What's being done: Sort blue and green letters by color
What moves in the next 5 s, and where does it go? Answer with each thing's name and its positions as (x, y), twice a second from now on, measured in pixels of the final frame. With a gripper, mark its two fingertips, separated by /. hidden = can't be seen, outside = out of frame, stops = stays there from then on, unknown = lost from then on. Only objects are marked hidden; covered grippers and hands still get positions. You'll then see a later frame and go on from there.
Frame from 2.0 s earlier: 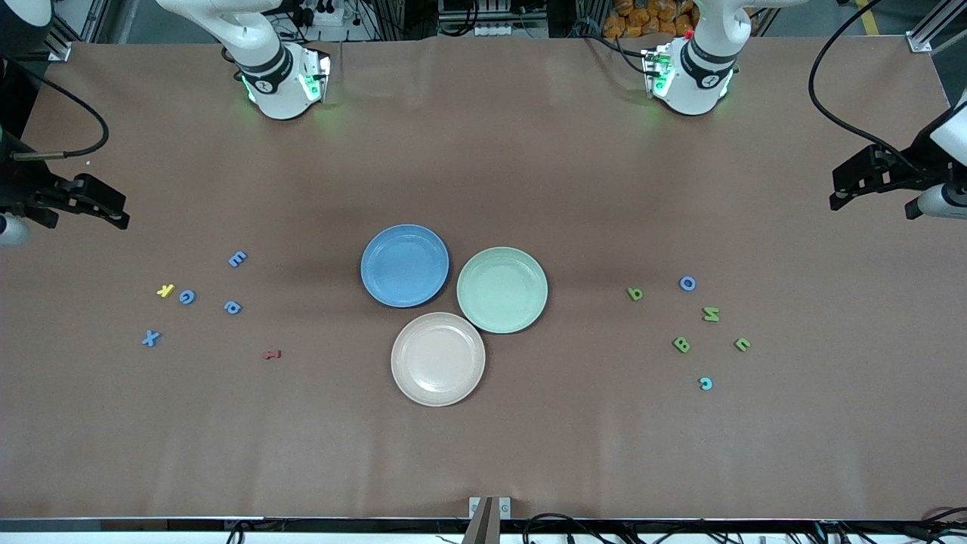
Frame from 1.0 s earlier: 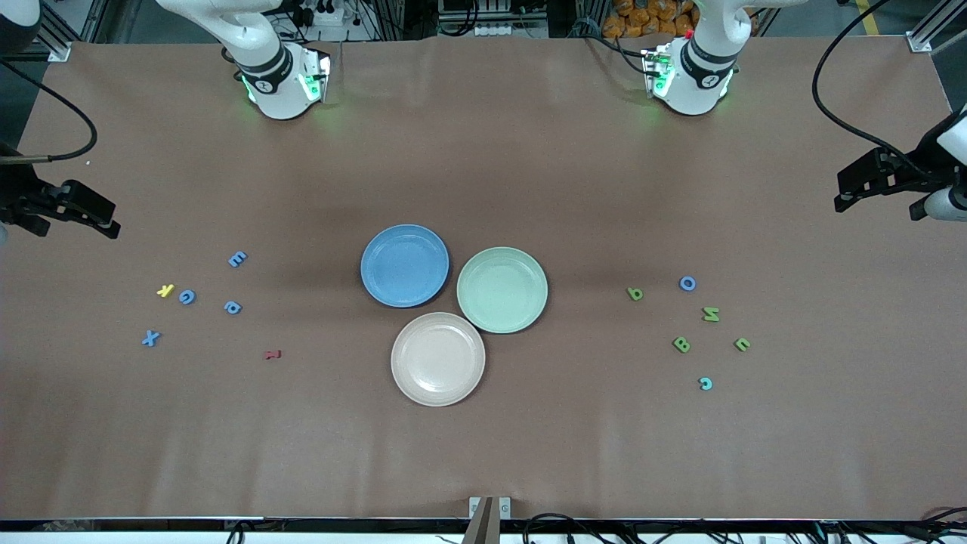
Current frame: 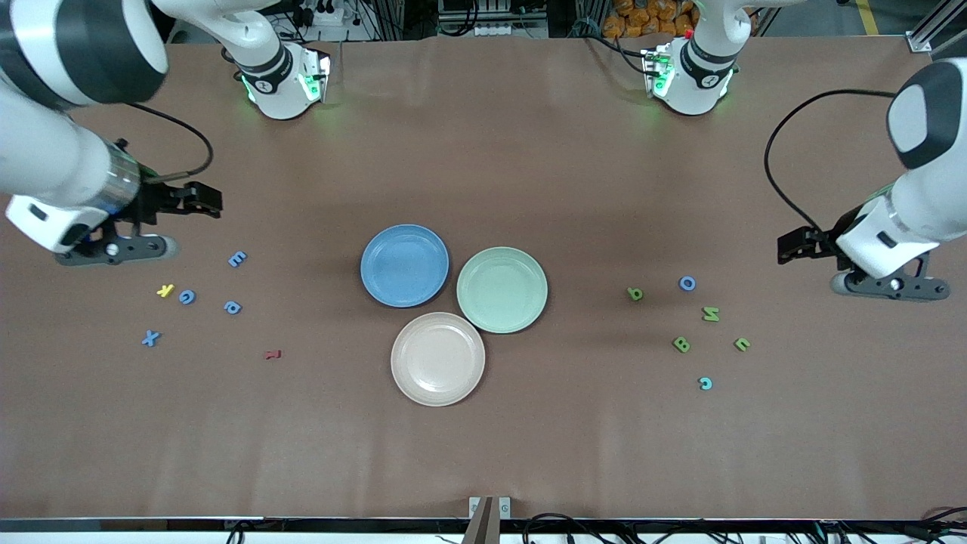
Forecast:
robot's left gripper: (782, 260)/(837, 264) (749, 291)/(797, 297) (744, 311)/(787, 323) (744, 318)/(783, 332) (740, 318)/(773, 331) (742, 324)/(771, 335) (742, 330)/(769, 341) (740, 337)/(766, 348) (737, 339)/(763, 349) stops
robot's right gripper: (156, 219)/(215, 212) (176, 263)/(227, 253) (173, 291)/(217, 274) (187, 303)/(224, 279) (196, 316)/(228, 288) (205, 320)/(233, 291) (213, 321)/(239, 290) (221, 323)/(244, 291) (222, 322)/(242, 295) (227, 315)/(233, 304) (232, 321)/(238, 311)

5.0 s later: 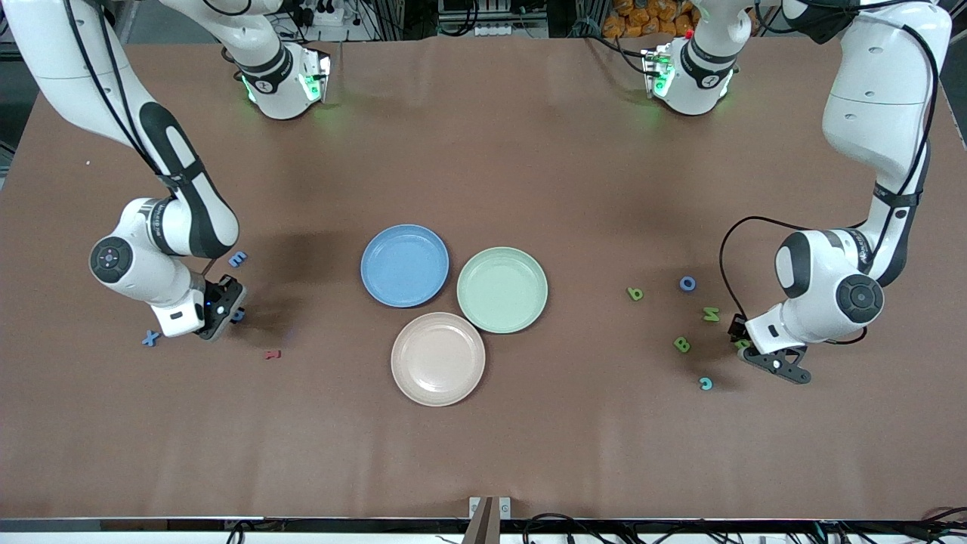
blue letter g: (237, 314) (273, 322) hidden hidden hidden hidden hidden (403, 293) stops
green letter U: (742, 345) (742, 348) hidden hidden hidden hidden hidden hidden (508, 292) stops
robot's left gripper: (734, 339)/(756, 349) (738, 343)/(751, 349) (732, 349)/(744, 354) (697, 347)/(709, 352) (631, 332)/(643, 335) (561, 305)/(574, 307) (520, 290)/(532, 291) (501, 286)/(514, 287) (511, 311)/(552, 313) (631, 329)/(674, 340) (678, 320)/(714, 344)
robot's right gripper: (231, 320)/(237, 310) (272, 325)/(279, 316) (343, 312)/(352, 304) (391, 280)/(401, 273) (377, 284)/(408, 265) (342, 294)/(378, 275) (277, 297)/(313, 278) (221, 295)/(249, 267) (218, 288)/(242, 257) (218, 273)/(242, 243) (223, 270)/(247, 240)

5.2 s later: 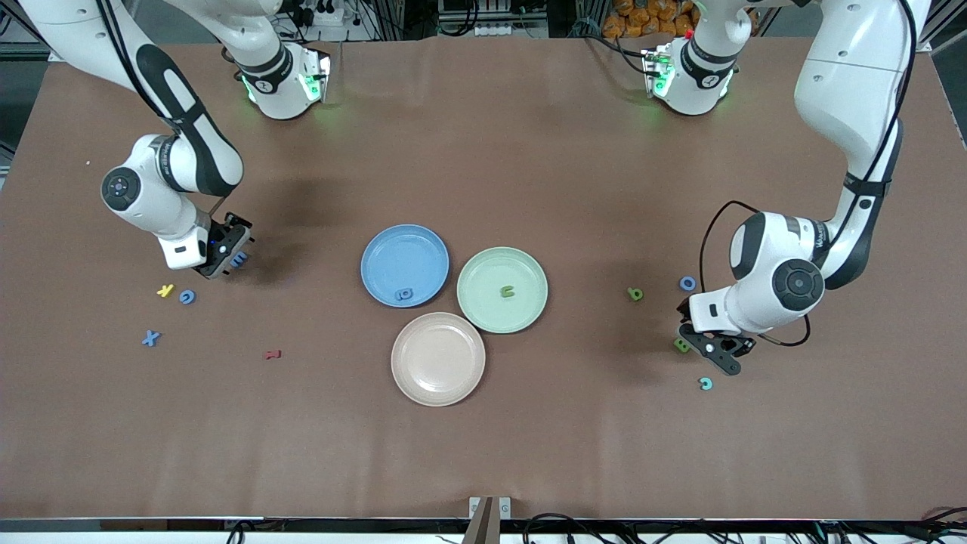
blue letter E: (237, 258) (237, 258) (237, 259) hidden hidden hidden hidden (388, 258) stops
green letter B: (681, 345) hidden hidden hidden hidden hidden hidden hidden hidden hidden (518, 302)
robot's left gripper: (684, 322)/(716, 346) (673, 327)/(699, 351) (672, 329)/(696, 351) (674, 335)/(690, 350) (675, 338)/(687, 349) (655, 343)/(668, 353) (583, 324)/(598, 330) (516, 293)/(531, 295) (504, 291)/(537, 292) (547, 303)/(589, 308) (602, 307)/(643, 312)
robot's right gripper: (225, 270)/(248, 240) (228, 271)/(252, 241) (232, 268)/(243, 252) (230, 271)/(240, 258) (249, 295)/(259, 280) (308, 277)/(320, 264) (368, 261)/(383, 250) (363, 268)/(393, 252) (317, 285)/(352, 264) (234, 306)/(266, 280) (168, 311)/(195, 279)

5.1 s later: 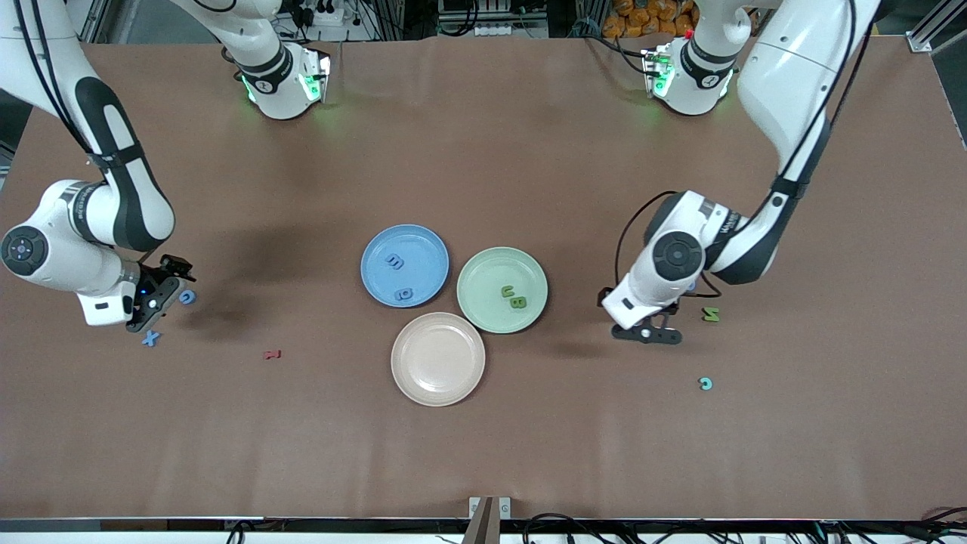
round blue letter G: (187, 296) (187, 296) (187, 296) (187, 297) (186, 301) (185, 304) (203, 309) hidden hidden hidden (382, 255)
green letter P: hidden (636, 293) hidden hidden hidden hidden hidden hidden hidden hidden (524, 280)
robot's left gripper: (610, 308)/(651, 312) (621, 305)/(660, 298) (622, 307)/(660, 296) (620, 306)/(655, 294) (620, 304)/(647, 294) (625, 302)/(643, 295) (626, 299)/(637, 295) (602, 305)/(613, 302) (532, 289)/(544, 287) (508, 297)/(531, 289) (572, 313)/(615, 304)
robot's right gripper: (162, 311)/(190, 280) (159, 310)/(188, 280) (167, 306)/(195, 277) (170, 307)/(198, 278) (176, 305)/(197, 283) (179, 305)/(189, 294) (188, 316)/(198, 304) (239, 310)/(249, 299) (295, 284)/(308, 275) (355, 256)/(369, 250) (354, 252)/(390, 242)

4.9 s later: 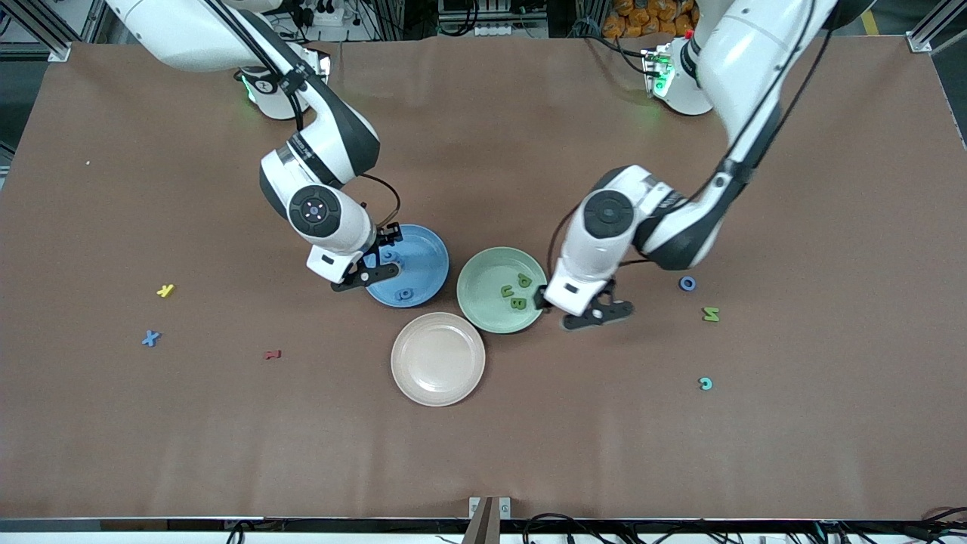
blue letter X: (151, 338) (151, 338) (151, 338) hidden hidden (151, 338) (151, 338) (151, 338) (151, 338) (165, 347) (200, 348)
robot's left gripper: (545, 309)/(586, 299) (648, 318)/(693, 312) (728, 314)/(771, 315) (701, 314)/(739, 317) (705, 316)/(737, 321) (700, 315)/(730, 320) (701, 316)/(725, 319) (706, 318)/(721, 321) (666, 332)/(681, 333) (576, 314)/(591, 313) (530, 301)/(544, 299)
robot's right gripper: (360, 249)/(389, 241) (316, 268)/(355, 254) (218, 310)/(256, 289) (172, 335)/(206, 306) (150, 353)/(175, 317) (133, 356)/(155, 319) (143, 352)/(162, 316) (144, 351)/(162, 317) (146, 346)/(152, 332) (159, 355)/(166, 341) (195, 358)/(202, 344)

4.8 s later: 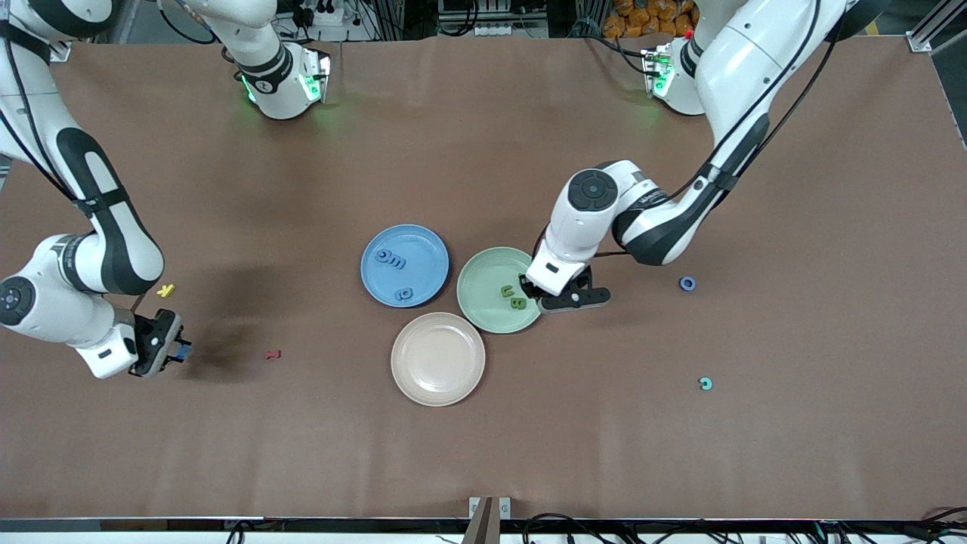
blue letter X: (181, 351) (226, 344) hidden hidden hidden (413, 281) stops
robot's left gripper: (538, 301)/(553, 299) (521, 302)/(535, 299) (506, 312)/(543, 303) (563, 328)/(609, 319) (677, 314)/(732, 307) (758, 274)/(820, 271) (839, 235)/(905, 232) (860, 212)/(927, 211) stops
robot's right gripper: (178, 359)/(184, 345) (224, 351)/(232, 337) (283, 338)/(292, 325) (355, 296)/(367, 286) (395, 271)/(410, 262) (374, 276)/(412, 257) (315, 294)/(359, 278) (240, 268)/(292, 252) (161, 236)/(218, 218) (102, 210)/(164, 190) (79, 205)/(143, 188)

